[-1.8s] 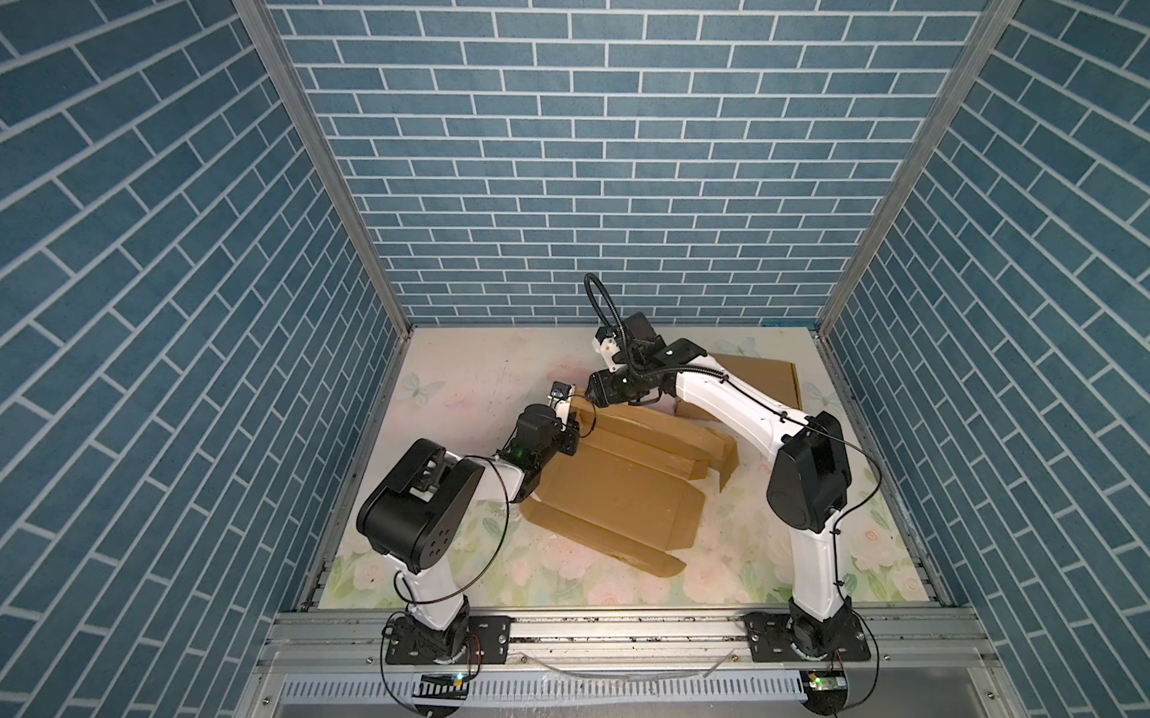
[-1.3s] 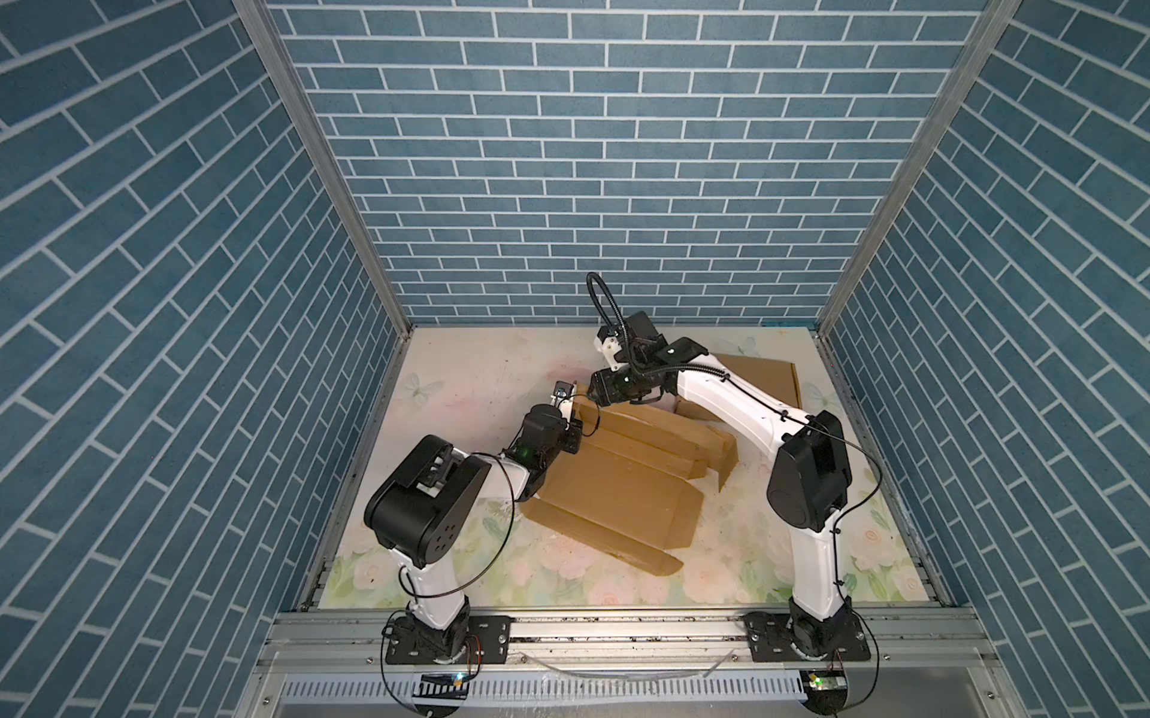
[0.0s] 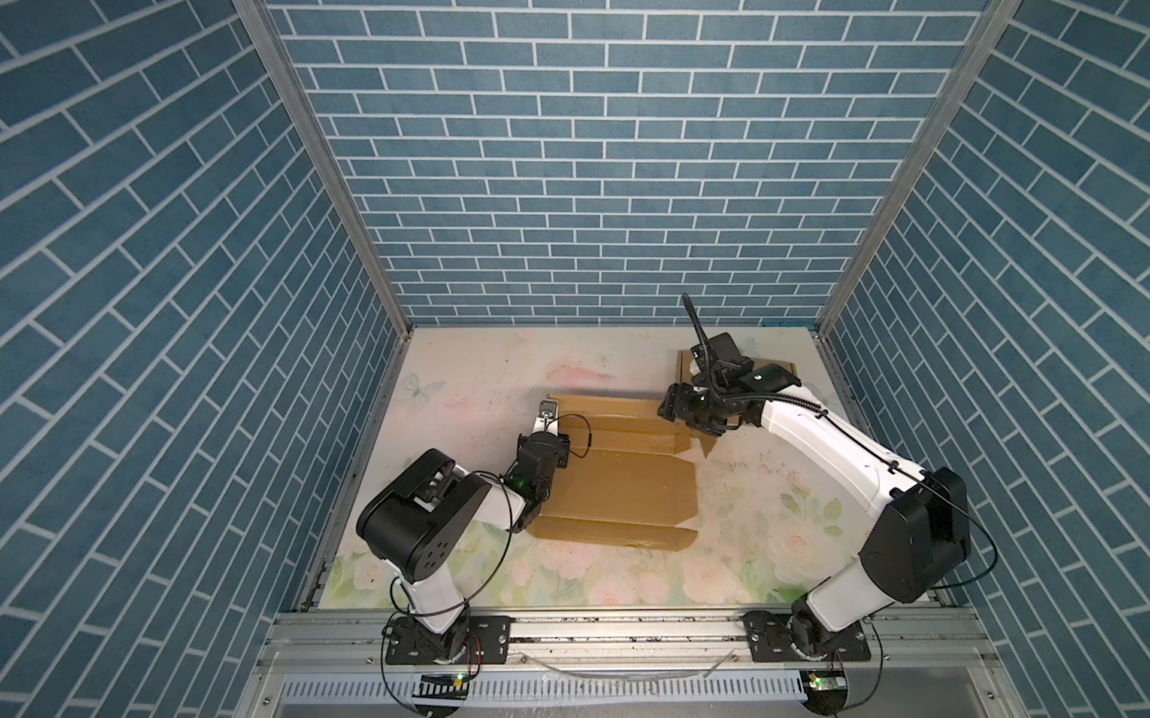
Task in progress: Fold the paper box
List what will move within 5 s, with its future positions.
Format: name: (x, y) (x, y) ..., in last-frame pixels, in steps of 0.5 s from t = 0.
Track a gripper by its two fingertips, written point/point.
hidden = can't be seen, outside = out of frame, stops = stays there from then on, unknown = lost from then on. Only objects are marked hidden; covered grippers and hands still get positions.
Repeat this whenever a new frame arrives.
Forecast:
robot's right gripper: (661, 411)/(689, 422) (660, 404)/(679, 414) (740, 375)/(763, 379) (704, 414)/(723, 407) (688, 428)/(703, 419) (722, 430)/(744, 425) (710, 464)/(712, 464) (680, 475)/(681, 475) (678, 479)/(678, 478) (756, 400)/(756, 400) (717, 429)/(717, 429)

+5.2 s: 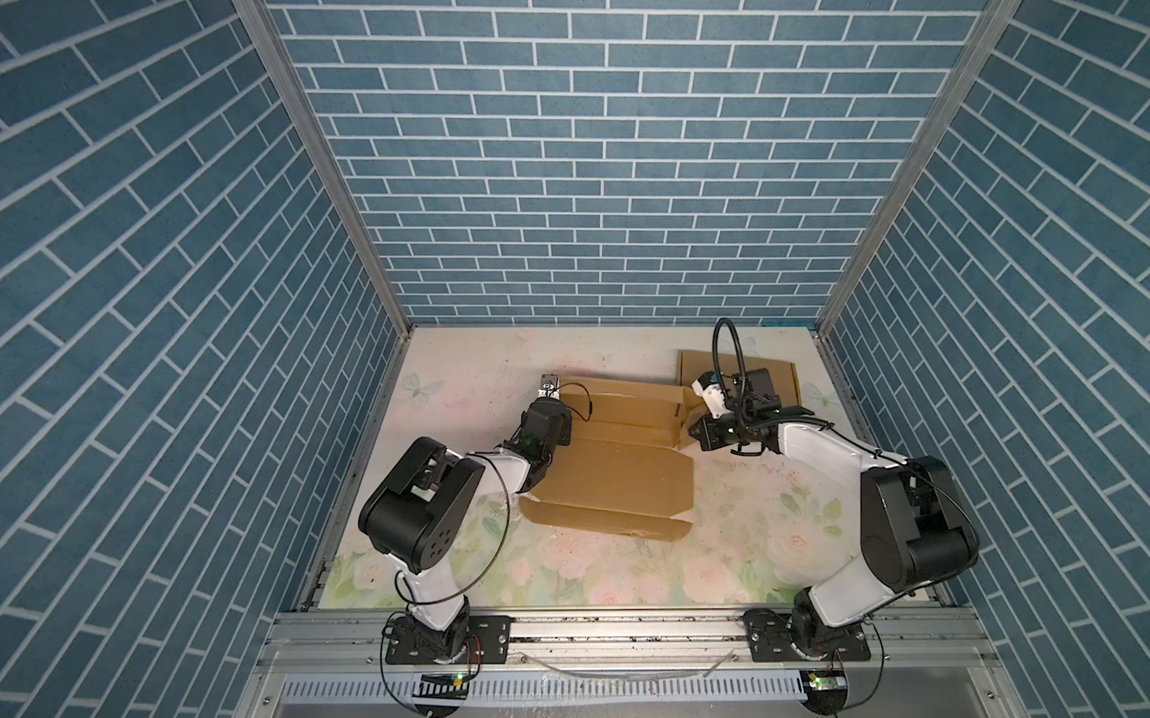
foldable brown cardboard box: (615, 456) (613, 456) (609, 458) (605, 460) (603, 461) (605, 460) (613, 452) (615, 446) (621, 445) (626, 454) (611, 480)
robot's left gripper: (552, 410)/(553, 410) (552, 409)/(553, 410) (552, 409)/(553, 409) (551, 408)/(553, 409) (550, 408)/(551, 408) (550, 408)/(551, 408) (550, 408)/(552, 408) (551, 409)/(552, 409) (554, 412)/(556, 412) (555, 419)/(556, 419) (544, 443)/(545, 443)
robot's right gripper: (690, 432)/(690, 432) (691, 422)/(691, 422) (732, 393)/(732, 394) (689, 414)/(689, 414) (678, 421)/(678, 420) (669, 442)/(676, 439) (666, 417)/(679, 412) (672, 405)/(679, 404) (681, 395)/(683, 395) (683, 399)/(683, 399) (664, 433)/(683, 433)

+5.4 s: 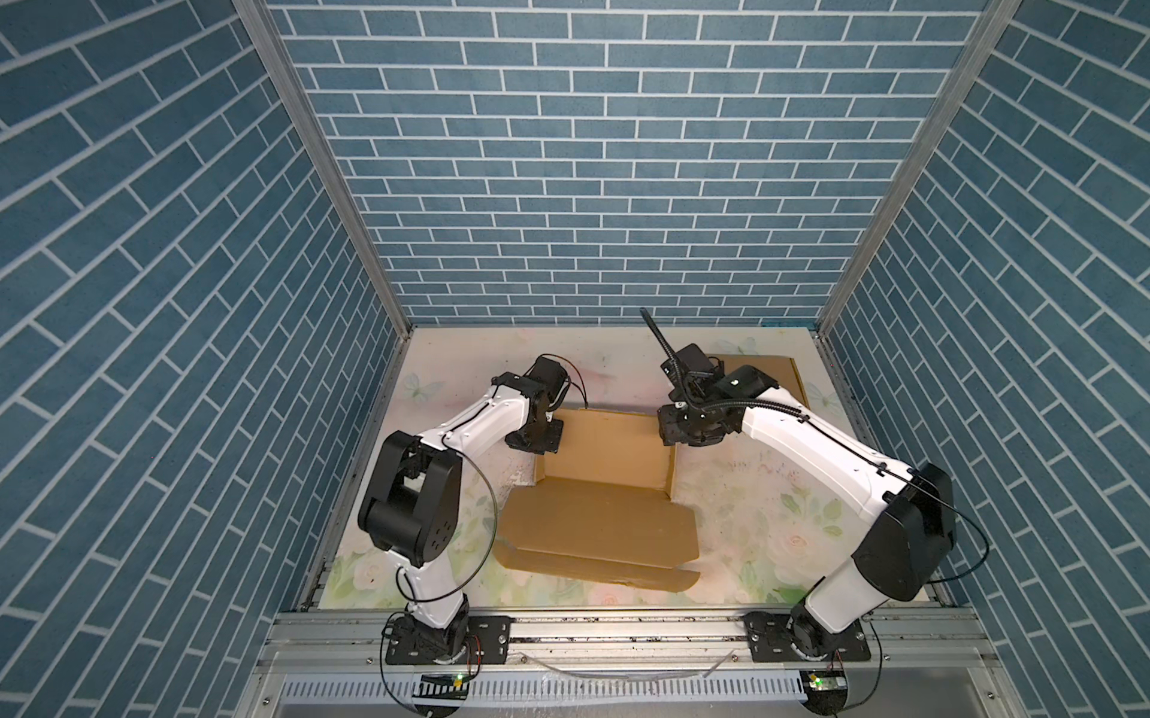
foldable brown cardboard box: (600, 499) (593, 494) (606, 468) (606, 462) (605, 444) (599, 426) (577, 422) (564, 420) (564, 420) (571, 419) (577, 418)
robot's left gripper: (538, 448)/(540, 448) (541, 449)/(544, 450) (540, 441)/(552, 446) (540, 419)/(557, 425) (489, 361)/(509, 364) (460, 359)/(486, 361) (453, 363)/(488, 361) (451, 395)/(480, 388) (452, 398)/(478, 391) (438, 398)/(463, 390) (446, 402)/(469, 395)
robot's right gripper: (662, 433)/(688, 429) (629, 442)/(648, 428) (616, 430)/(633, 414) (614, 436)/(628, 422) (624, 419)/(629, 418) (638, 448)/(645, 452) (615, 457)/(628, 462) (631, 391)/(651, 386) (614, 403)/(627, 396) (635, 419)/(641, 416) (656, 444)/(666, 445)

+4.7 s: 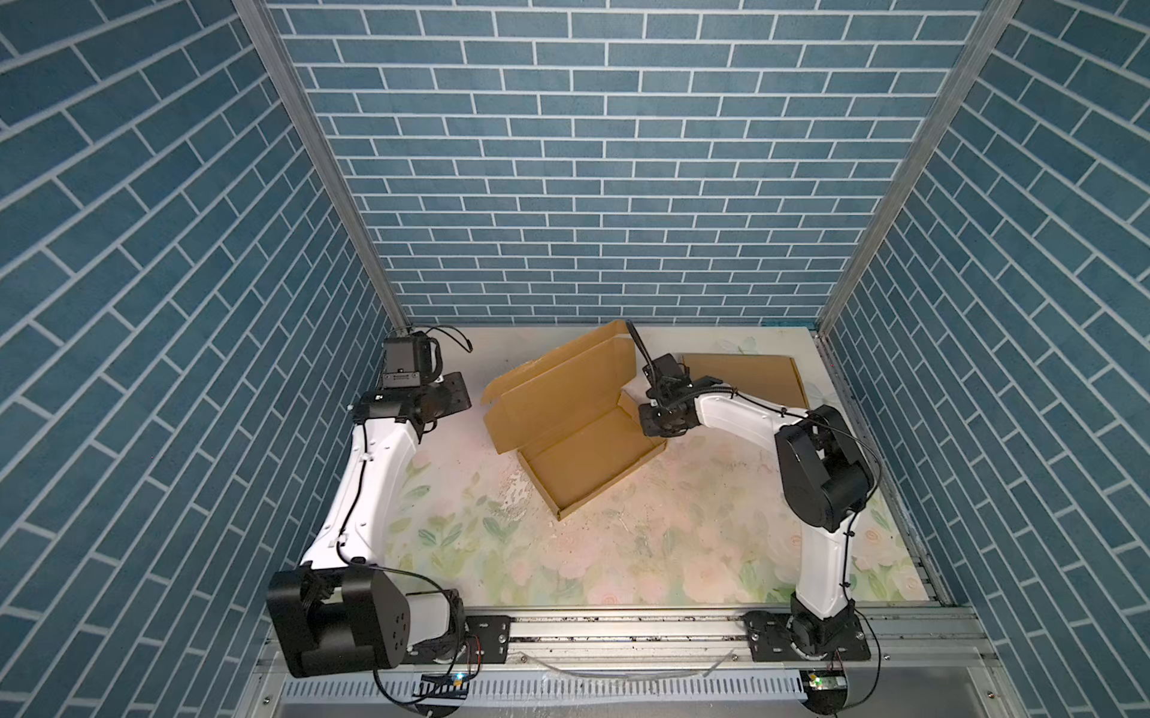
robot's left gripper: (441, 397)/(464, 390) (448, 405)/(471, 398) (463, 436)/(490, 431) (486, 418)/(509, 418) (497, 409)/(511, 412) (503, 405)/(507, 406) (471, 403)/(492, 406) (490, 390)/(504, 394) (497, 391)/(505, 394) (498, 396)/(500, 396) (511, 385)/(512, 385)
robot's right gripper: (647, 425)/(655, 424) (654, 436)/(672, 439) (672, 372)/(690, 367) (656, 354)/(666, 346) (642, 366)/(647, 361) (642, 366)/(644, 365) (641, 365)/(645, 360) (638, 366)/(643, 360) (635, 368)/(639, 364) (630, 363)/(632, 362) (642, 355)/(642, 355)

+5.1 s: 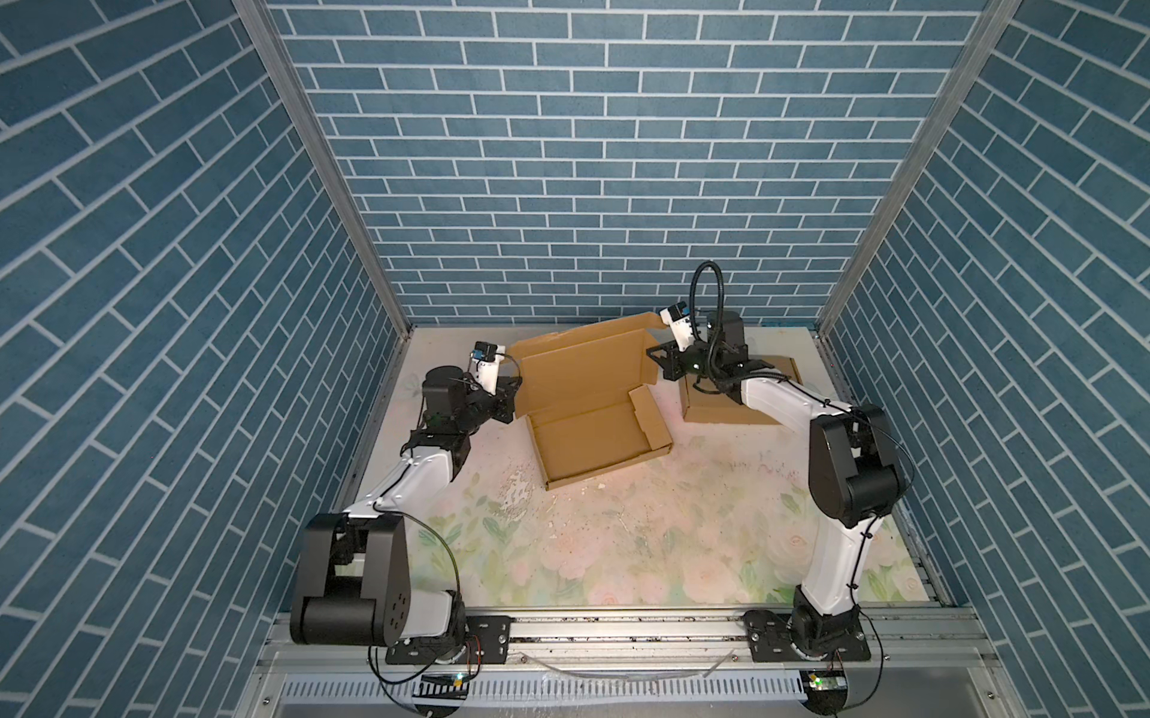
foldable brown cardboard box: (589, 400) (609, 385) (617, 388) (618, 397) (628, 398) (634, 400) (636, 404) (629, 397) (631, 398) (627, 409) (627, 415)
robot's left gripper: (519, 378)/(519, 378) (546, 359)/(546, 359) (552, 357)/(553, 357) (551, 364)/(552, 364) (560, 372)/(561, 372) (568, 374)/(569, 374) (571, 381)/(572, 381) (566, 368)/(566, 368) (568, 370)/(568, 370) (566, 382)/(566, 382) (565, 393)/(566, 393)
robot's right gripper: (649, 351)/(649, 351) (668, 339)/(668, 339) (672, 357)/(673, 357) (672, 366)/(673, 366) (678, 369)/(679, 369) (685, 376)/(685, 376) (687, 377)/(688, 377) (682, 371)/(682, 371) (683, 372)/(683, 372) (683, 379)/(683, 379) (686, 390)/(686, 390)

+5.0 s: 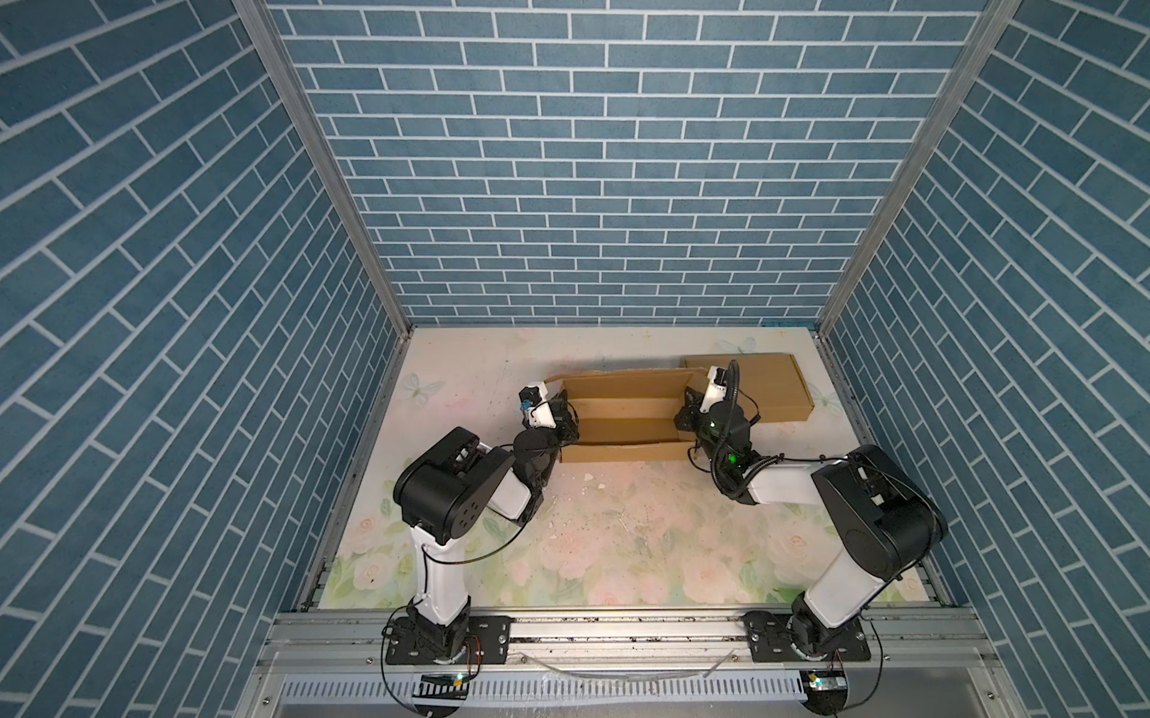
robot's left gripper: (565, 393)/(566, 393) (565, 397)/(566, 397) (567, 399)/(568, 399) (572, 401)/(572, 401) (572, 402)/(573, 402) (564, 426)/(571, 427) (527, 421)/(539, 422) (534, 386)/(553, 389) (588, 405)/(593, 406) (591, 428)/(595, 429) (589, 418)/(598, 419)
robot's right gripper: (686, 390)/(686, 390) (681, 396)/(689, 398) (697, 397)/(717, 389) (655, 382)/(668, 359) (638, 399)/(640, 389) (639, 410)/(639, 410) (639, 433)/(639, 433) (632, 466)/(634, 452) (631, 459)/(643, 443) (637, 444)/(651, 443) (706, 409)/(709, 409)

